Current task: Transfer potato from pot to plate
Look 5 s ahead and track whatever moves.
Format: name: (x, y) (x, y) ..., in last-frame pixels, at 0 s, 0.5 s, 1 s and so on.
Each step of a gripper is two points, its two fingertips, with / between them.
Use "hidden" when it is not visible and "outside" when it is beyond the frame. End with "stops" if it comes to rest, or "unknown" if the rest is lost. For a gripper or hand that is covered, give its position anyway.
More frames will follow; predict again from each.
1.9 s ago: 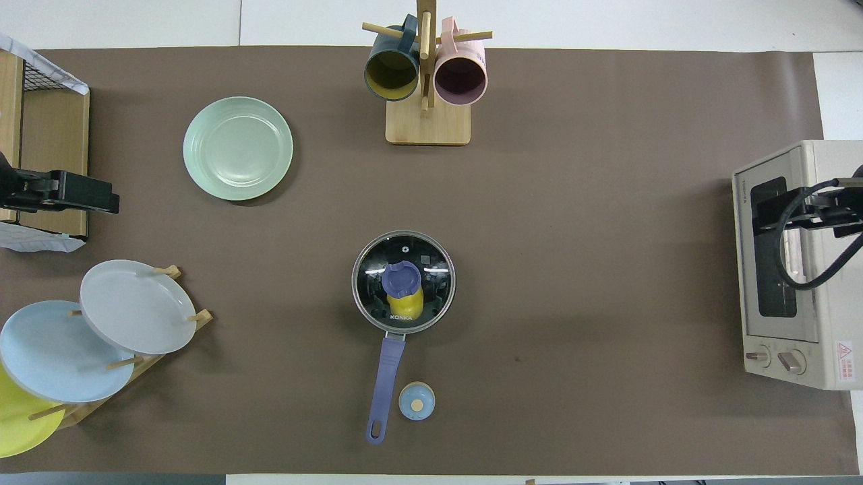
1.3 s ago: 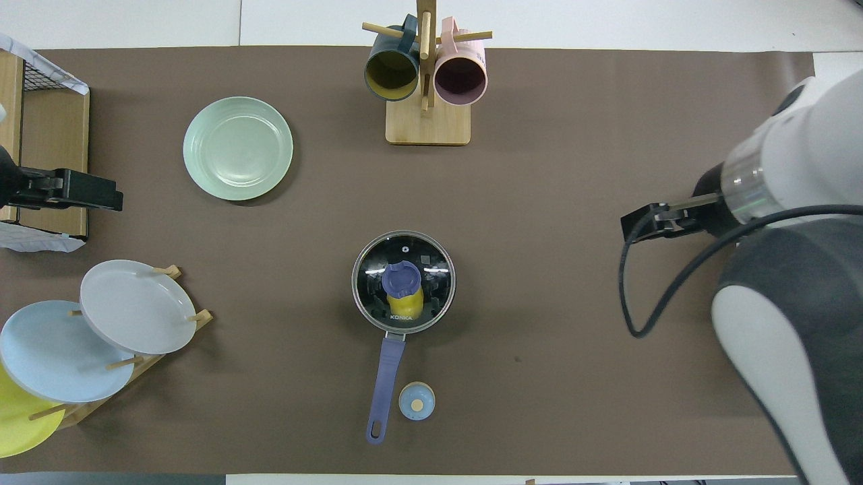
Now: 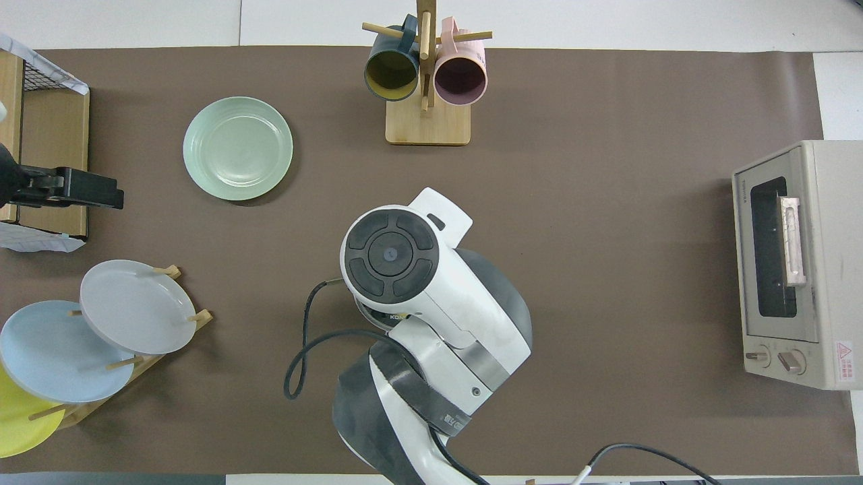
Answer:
glass lid with blue knob: (403, 282) hidden (403, 282) (403, 282) (403, 282) (403, 282) (403, 282) (405, 282) (447, 250) (539, 207) (608, 212)
robot's left gripper: (112, 194)/(33, 192) (113, 194)/(34, 192) (114, 194)/(35, 192) (114, 193)/(35, 191) (114, 192)/(36, 190) (116, 192)/(37, 190) (119, 191)/(41, 188) (121, 191)/(42, 188) (137, 197)/(60, 194) (230, 217)/(155, 219) (379, 244)/(318, 248)
robot's right gripper: (436, 270)/(377, 278) (428, 273)/(372, 282) (433, 277)/(379, 286) (434, 278)/(381, 288) (428, 284)/(375, 296) (431, 280)/(380, 291) (427, 279)/(383, 288) (422, 278)/(385, 286) (472, 227)/(434, 237) (569, 185)/(534, 198) (632, 204)/(600, 218)

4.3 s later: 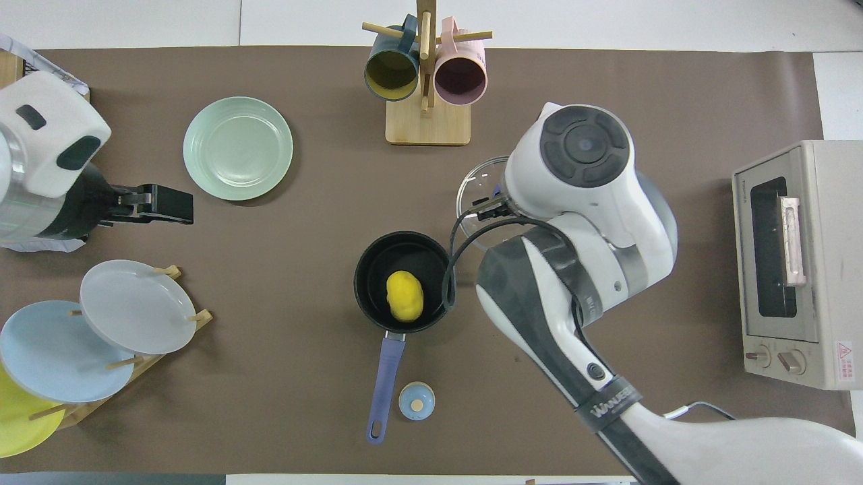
glass lid with blue knob: (508, 207) (603, 206) (617, 225) (630, 248) stops
yellow potato: (405, 295) (405, 295) (405, 295) (405, 295) (405, 295) (405, 295) (405, 294) (405, 293) (392, 281) (291, 198) (221, 152)
robot's left gripper: (182, 210)/(105, 212) (343, 239)/(277, 242) (411, 256)/(358, 260) (410, 260)/(360, 266) (418, 272)/(368, 280) (422, 277)/(373, 284) (422, 281)/(376, 287) (413, 281)/(385, 286) (391, 246)/(360, 253) (277, 158)/(243, 166) (209, 122)/(179, 127)
robot's right gripper: (529, 197)/(492, 209) (629, 192)/(597, 206) (650, 219)/(621, 235) (653, 235)/(625, 251) (682, 220)/(639, 243) (775, 187)/(713, 200) (829, 218)/(756, 226) (844, 223)/(770, 230) (842, 236)/(768, 241) stops

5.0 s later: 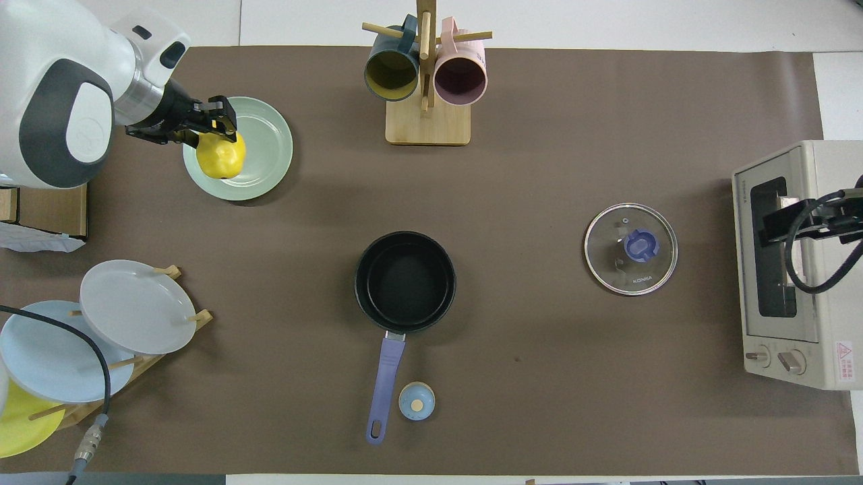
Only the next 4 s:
yellow potato: (221, 154) (223, 141) (226, 136) stops
robot's left gripper: (211, 124)/(181, 129) (228, 116)/(201, 120) (234, 123)/(207, 126) (213, 111)/(160, 114) (118, 160)/(45, 165) (100, 230)/(23, 233) (100, 222)/(24, 225) stops

